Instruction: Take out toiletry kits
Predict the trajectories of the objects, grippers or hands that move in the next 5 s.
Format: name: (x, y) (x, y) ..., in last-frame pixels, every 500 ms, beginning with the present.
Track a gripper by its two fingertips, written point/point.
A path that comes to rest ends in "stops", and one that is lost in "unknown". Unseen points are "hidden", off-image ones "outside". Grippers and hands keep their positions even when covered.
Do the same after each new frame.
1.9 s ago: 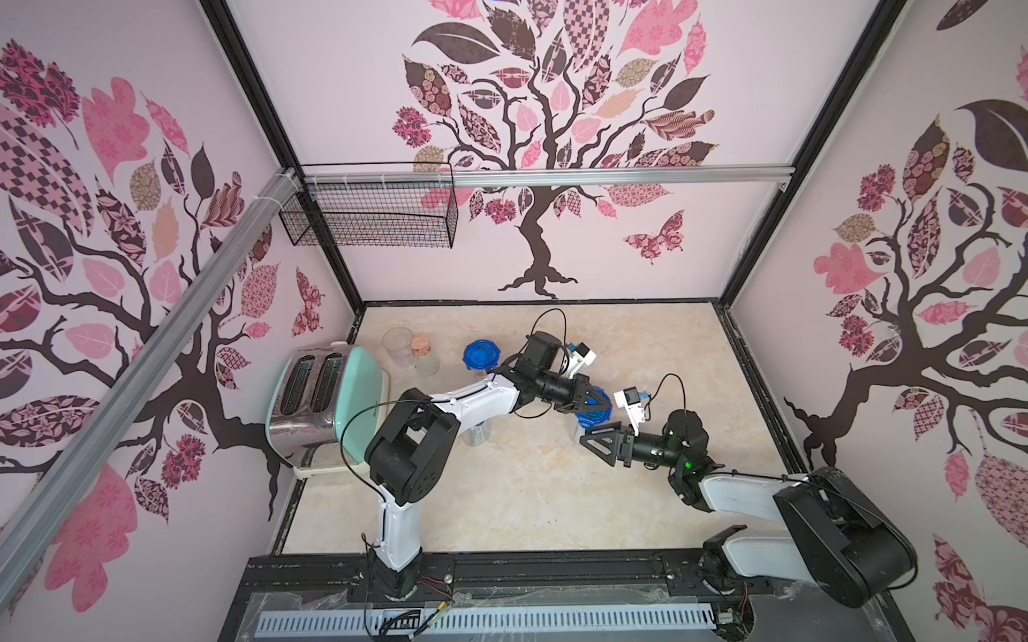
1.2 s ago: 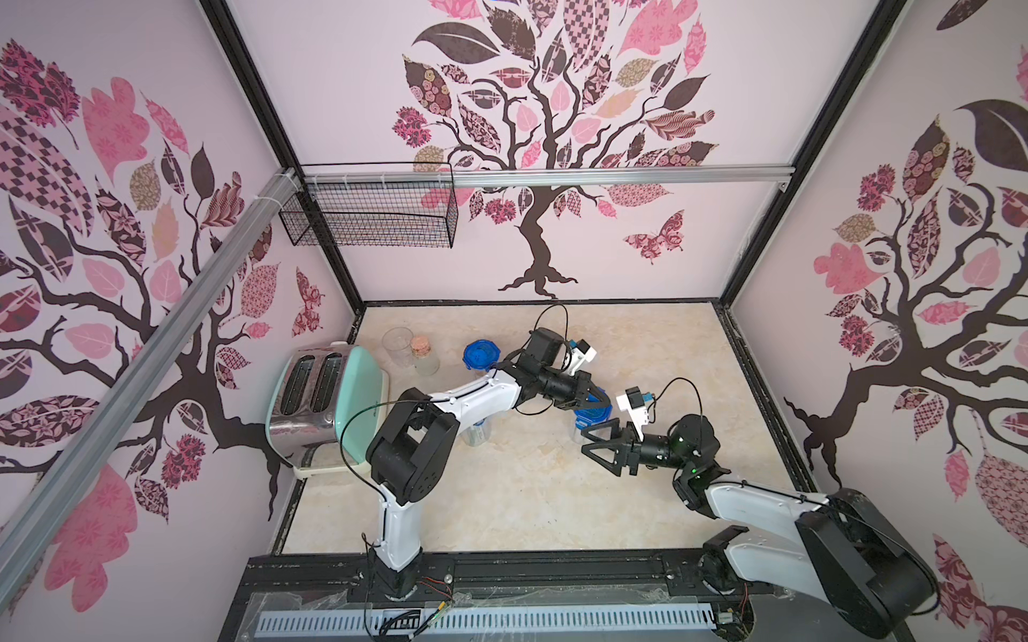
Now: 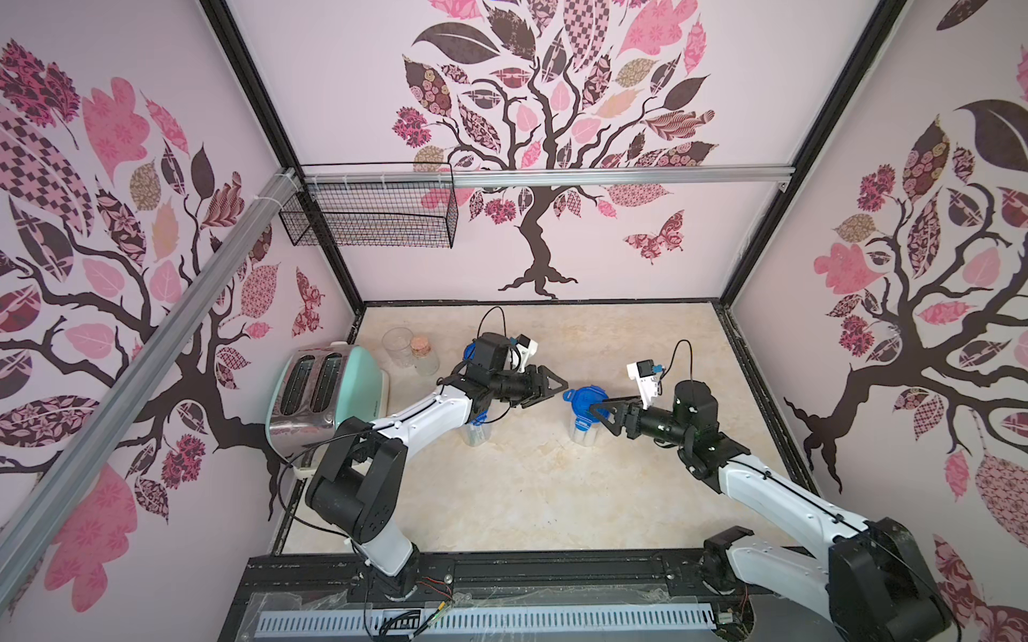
blue clip lid: (588, 403) (589, 404) (589, 404) (590, 405) (591, 406) (593, 408) (597, 406) (599, 405) (606, 407) (610, 421) (647, 462)
robot's left gripper: (554, 392)/(567, 385) (570, 403)/(580, 397) (570, 401)/(577, 398) (568, 401)/(574, 398) (570, 398)/(573, 397) (575, 398)/(576, 398) (582, 395)/(583, 395) (584, 394)/(584, 394) (590, 391)/(591, 391) (598, 408)/(598, 408) (645, 464)/(645, 465)
robot's right gripper: (589, 408)/(602, 403) (587, 408)/(598, 404) (586, 408)/(596, 403) (585, 408)/(595, 403) (585, 408)/(595, 403) (586, 408)/(596, 403) (589, 404)/(601, 398) (597, 396)/(610, 389) (606, 394)/(622, 391) (649, 367)/(670, 376) (708, 341)/(728, 363)

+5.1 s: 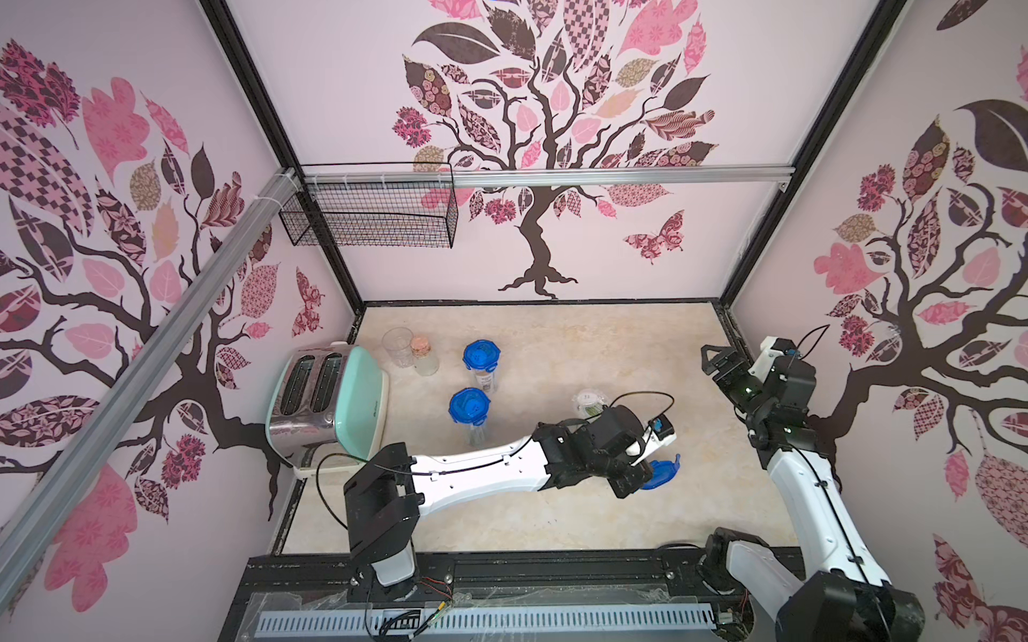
blue clip lid: (657, 473) (673, 490) (676, 498) stops
robot's left gripper: (649, 468)/(650, 469) (663, 489)/(663, 490) (667, 502)/(667, 503) (664, 511)/(663, 524) (655, 510)/(654, 529) (585, 405)/(597, 419) (490, 409)/(512, 413) (473, 441)/(495, 447) stops
robot's right gripper: (704, 347)/(723, 369) (697, 355)/(715, 377) (692, 360)/(707, 381) (687, 362)/(700, 383) (682, 364)/(694, 383) (647, 374)/(662, 383) (618, 421)/(636, 421) (596, 437)/(616, 430) (590, 439)/(611, 428) (587, 441)/(608, 429) (581, 442)/(602, 427)

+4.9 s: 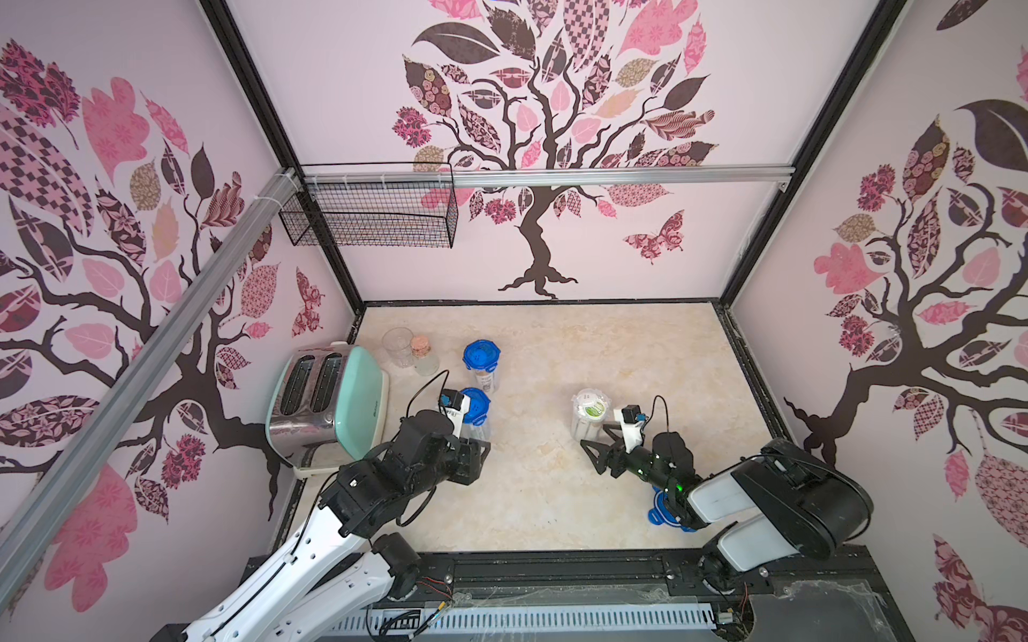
clear plastic container: (589, 417) (587, 415) (584, 412) (584, 410) (589, 412) (602, 425) (615, 439) (620, 451) (621, 459) (622, 463) (623, 467)
round soap with green label: (593, 409) (591, 407) (589, 404) (588, 401) (595, 402) (612, 411) (629, 421) (639, 428) (643, 428) (646, 424) (654, 417)
round white soap: (588, 400) (586, 397) (584, 394) (582, 392) (589, 392) (606, 403) (622, 414) (629, 424) (630, 429) stops
wrapped toiletry kit with blue pieces: (588, 425) (586, 422) (584, 419) (584, 417) (588, 418) (600, 429) (613, 442) (619, 452) (620, 459) (621, 464) (622, 469)
robot's left gripper: (469, 442)/(490, 447) (469, 443)/(491, 448) (470, 444)/(491, 449) (472, 445)/(493, 450) (473, 445)/(494, 451) (475, 446)/(494, 451) (498, 447)/(515, 455) (526, 453)/(542, 462) (533, 455)/(549, 464) (538, 456)/(555, 466) (544, 464)/(560, 475)
robot's right gripper: (581, 442)/(603, 428) (579, 436)/(601, 420) (569, 423)/(593, 408) (565, 419)/(587, 405) (572, 425)/(592, 412) (585, 435)/(605, 426) (601, 451)/(620, 444) (607, 463)/(626, 463) (607, 460)/(625, 467) (611, 460)/(626, 477) (616, 463)/(627, 485)

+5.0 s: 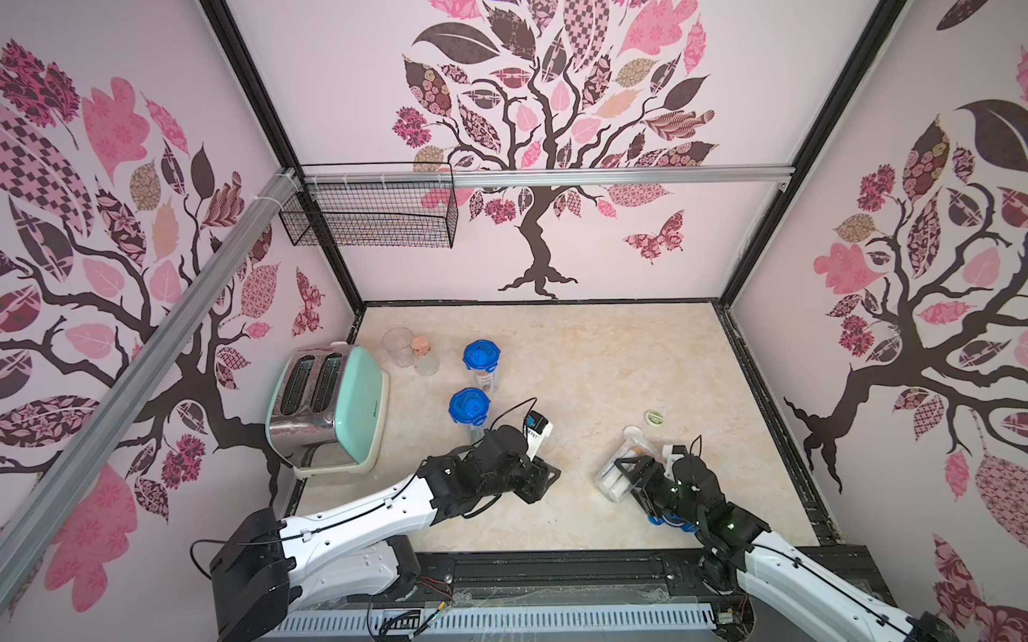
clear plastic container: (623, 467) (622, 469) (620, 469) (622, 466) (624, 464) (625, 462) (623, 470) (625, 457) (624, 457) (623, 456) (634, 449)
wrapped toiletry kit with blue pieces: (622, 469) (622, 470) (620, 470) (621, 468) (622, 465) (623, 464) (625, 470) (628, 459) (633, 459) (638, 459) (647, 457)
robot's left gripper: (544, 464)/(560, 475) (571, 483)/(588, 503) (585, 479)/(603, 504) (588, 478)/(608, 502) (597, 473)/(614, 494) (598, 473)/(616, 493) (599, 475)/(617, 496) (597, 464)/(616, 483) (591, 462)/(611, 481) (601, 450)/(621, 470) (612, 441)/(632, 462)
robot's right gripper: (616, 463)/(627, 485) (617, 463)/(625, 486) (616, 464)/(623, 486) (614, 465)/(621, 487) (617, 460)/(624, 482) (618, 459)/(625, 480) (614, 458)/(628, 487) (616, 451)/(641, 472) (625, 450)/(655, 470) (632, 423)/(665, 437) (640, 408)/(670, 423)

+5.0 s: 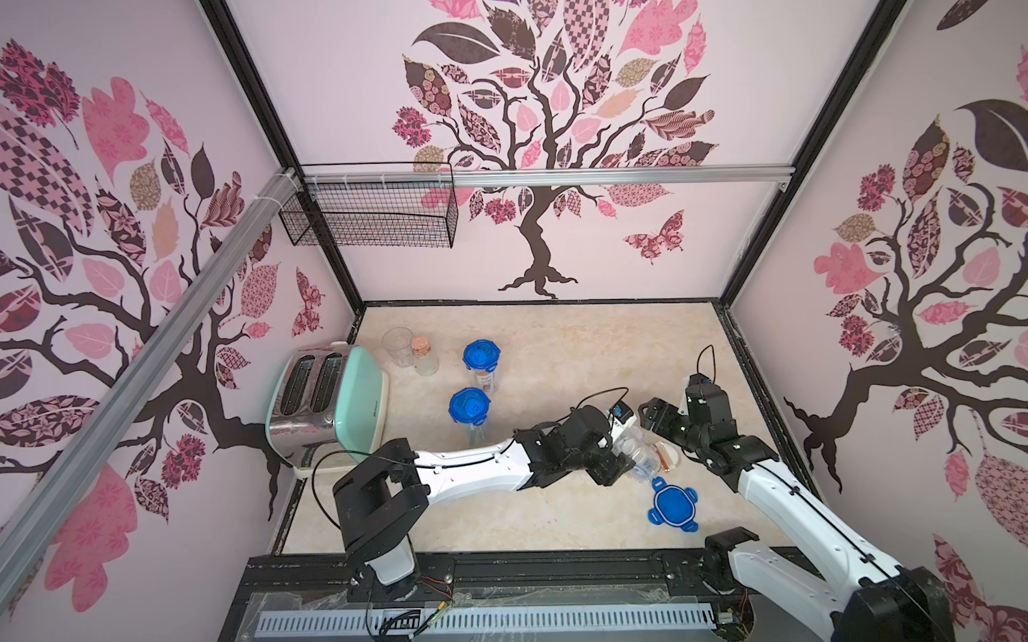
clear plastic container: (634, 449) (642, 441) (649, 433) (647, 432) (638, 437) (641, 441) (651, 437) (634, 441) (623, 441) (623, 437) (627, 433)
robot's left gripper: (612, 441)/(632, 462) (622, 431)/(643, 451) (634, 419)/(655, 438) (629, 421)/(650, 440) (617, 424)/(637, 444) (615, 430)/(636, 448) (624, 428)/(645, 444) (608, 429)/(628, 448) (595, 432)/(615, 452) (598, 436)/(618, 454) (622, 427)/(642, 444)
robot's right gripper: (640, 408)/(670, 423) (651, 398)/(679, 416) (654, 389)/(680, 406) stops

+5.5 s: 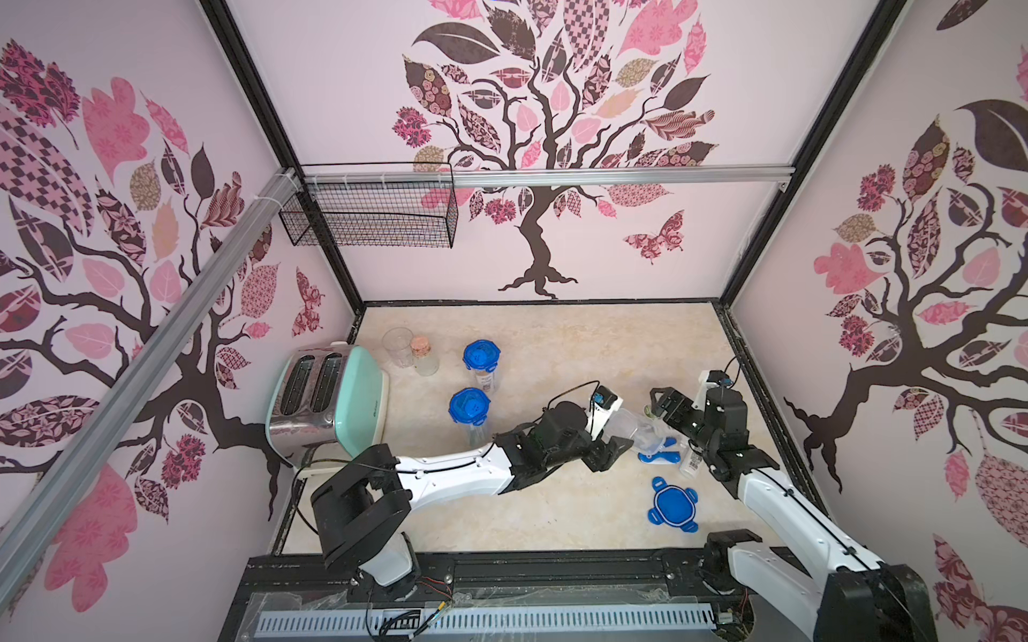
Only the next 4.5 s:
clear plastic container: (631, 429) (601, 412) (620, 382) (636, 377) (629, 376) (617, 378) (611, 380) stops
robot's left gripper: (610, 422)/(630, 441) (578, 409)/(599, 425) (596, 378)/(614, 382) (613, 379)/(628, 378) (605, 391)/(622, 389) (594, 407)/(616, 403) (587, 412)/(610, 411) (558, 393)/(584, 401) (443, 404)/(480, 409) (367, 444)/(407, 444)
robot's right gripper: (652, 391)/(678, 408) (652, 391)/(678, 408) (656, 391)/(683, 408) (657, 390)/(683, 408) (656, 390)/(683, 408) (655, 391)/(682, 409) (654, 391)/(681, 409) (647, 391)/(671, 405) (583, 399)/(609, 398) (491, 411)/(520, 390)

